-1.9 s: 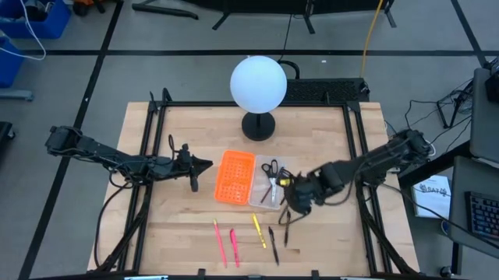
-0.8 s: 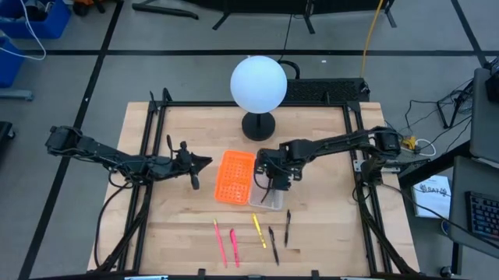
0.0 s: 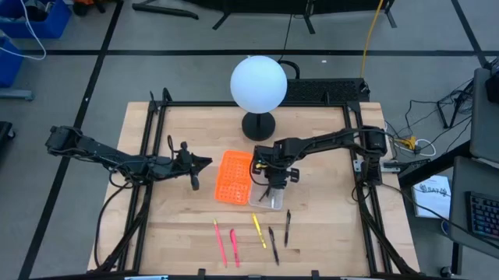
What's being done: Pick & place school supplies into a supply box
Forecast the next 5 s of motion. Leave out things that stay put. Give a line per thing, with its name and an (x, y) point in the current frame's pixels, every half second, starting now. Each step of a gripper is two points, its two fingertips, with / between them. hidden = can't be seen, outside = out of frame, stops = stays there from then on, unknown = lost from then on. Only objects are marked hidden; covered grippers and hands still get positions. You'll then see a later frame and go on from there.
robot's left gripper: (212, 159)/(213, 161) (212, 160)/(213, 161) (212, 160)/(213, 162) (212, 161)/(213, 163) (212, 160)/(212, 162) (214, 167)/(215, 168) (211, 192)/(213, 194) (212, 220)/(213, 222) (218, 213)/(217, 215) (220, 218)/(221, 220) (218, 228)/(220, 229)
robot's right gripper: (270, 180)/(269, 180) (271, 180)/(267, 179) (267, 171)/(266, 168) (296, 184)/(296, 184) (305, 169)/(305, 169) (303, 170)/(303, 170) (304, 177)/(304, 177) stops

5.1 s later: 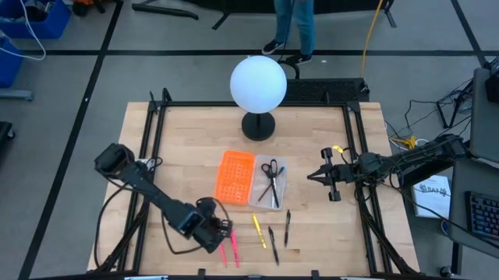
thin pink pencil: (221, 243) (221, 243) (221, 243) (221, 243) (221, 243) (220, 243) (215, 243) (220, 230) (245, 196) (253, 186) (258, 182)
robot's left gripper: (217, 225)/(219, 226) (216, 228)/(218, 228) (211, 223)/(218, 223) (209, 226)/(218, 227) (210, 221)/(220, 221) (210, 220)/(219, 220) (215, 220)/(216, 220) (228, 215)/(229, 215) (254, 182)/(255, 182) (265, 161)/(266, 161) (265, 163)/(266, 164)

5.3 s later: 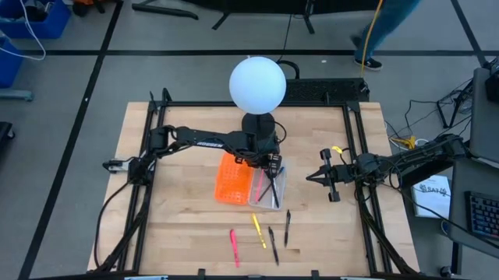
robot's left gripper: (263, 164)/(267, 165) (263, 167)/(269, 168) (260, 167)/(264, 169) (260, 196)/(260, 197) (277, 222)/(277, 222) (275, 218)/(275, 218) (276, 207)/(276, 207) (283, 215)/(283, 215) (248, 201)/(248, 201) (226, 165)/(226, 165) (221, 170)/(221, 171)

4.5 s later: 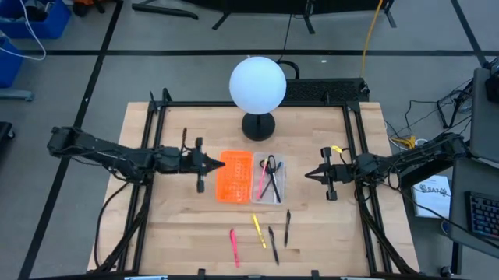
black pen: (287, 228) (287, 228) (287, 228) (287, 228) (287, 228) (287, 228) (287, 228) (287, 228) (285, 229) (282, 224) (278, 212)
robot's left gripper: (226, 165)/(226, 165) (221, 170)/(221, 171) (221, 169)/(221, 170) (219, 165)/(219, 167) (218, 166)/(218, 169) (217, 156)/(217, 158) (216, 147)/(217, 150) (215, 148)/(217, 151) (215, 151)/(216, 153) stops
robot's right gripper: (305, 175)/(305, 175) (304, 171)/(304, 171) (300, 175)/(300, 175) (291, 218)/(291, 218) (282, 234)/(282, 234) (287, 224)/(289, 223) (286, 223)/(295, 222) (284, 232)/(292, 230) (295, 226)/(297, 225) (287, 227)/(288, 227) (278, 218)/(278, 218)

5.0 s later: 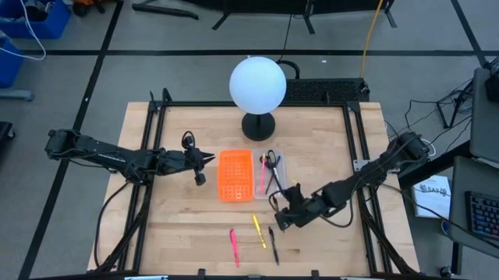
black pen: (278, 212) (269, 176) stops
robot's left gripper: (215, 155)/(216, 157) (214, 155)/(215, 157) (214, 155)/(215, 157) (214, 155)/(215, 157) (214, 155)/(215, 157) (213, 156)/(214, 158) (213, 161)/(214, 164) (216, 162)/(217, 164) (217, 161)/(217, 163) (218, 184)/(218, 185) (246, 234)/(246, 235)
robot's right gripper: (278, 218)/(278, 218) (271, 178)/(271, 178) (278, 171)/(279, 171) (274, 177)/(278, 176) (271, 181)/(275, 179) (276, 181)/(278, 177) (291, 179)/(291, 179) (299, 169)/(299, 169) (307, 174)/(307, 174) (310, 183)/(310, 183) (318, 182)/(318, 182)

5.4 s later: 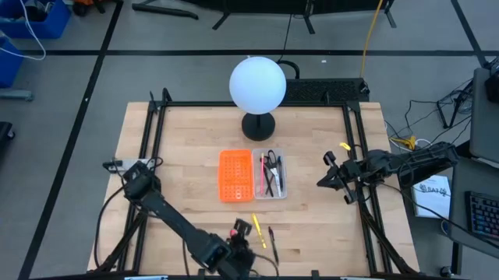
bright pink pen: (235, 247) (235, 247) (235, 247) (235, 247) (235, 247) (235, 235) (234, 223) (243, 199) (260, 176) (265, 173) (265, 173)
robot's left gripper: (249, 244)/(248, 246) (244, 248)/(241, 253) (245, 248)/(237, 254) (241, 248)/(233, 252) (239, 249)/(233, 251) (237, 251)/(234, 252) (232, 236)/(231, 237) (245, 199)/(244, 199) (263, 178)/(262, 178) (266, 174)/(264, 174) (265, 172)/(263, 172)

